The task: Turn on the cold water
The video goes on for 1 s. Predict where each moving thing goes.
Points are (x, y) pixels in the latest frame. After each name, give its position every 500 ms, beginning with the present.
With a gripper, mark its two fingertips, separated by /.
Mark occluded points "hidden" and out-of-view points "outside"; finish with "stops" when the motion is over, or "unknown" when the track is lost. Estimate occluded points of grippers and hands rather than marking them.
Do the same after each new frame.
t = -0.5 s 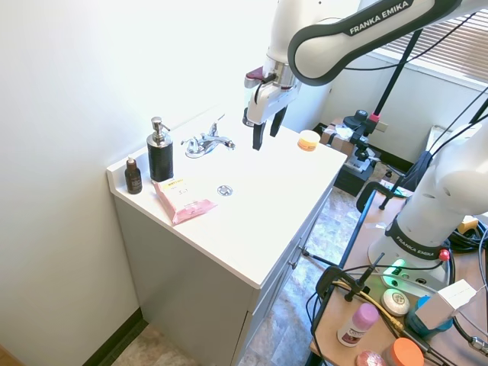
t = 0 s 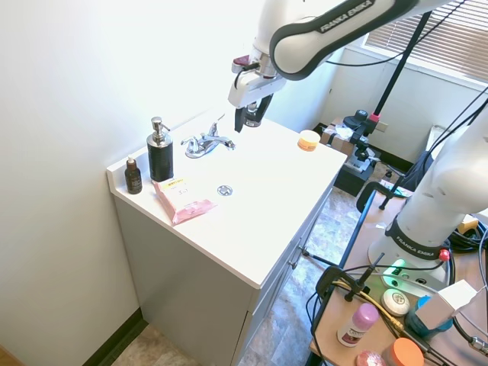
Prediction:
robot gripper: (238, 131)/(257, 122) (216, 117)/(237, 109) (216, 123)/(239, 116)

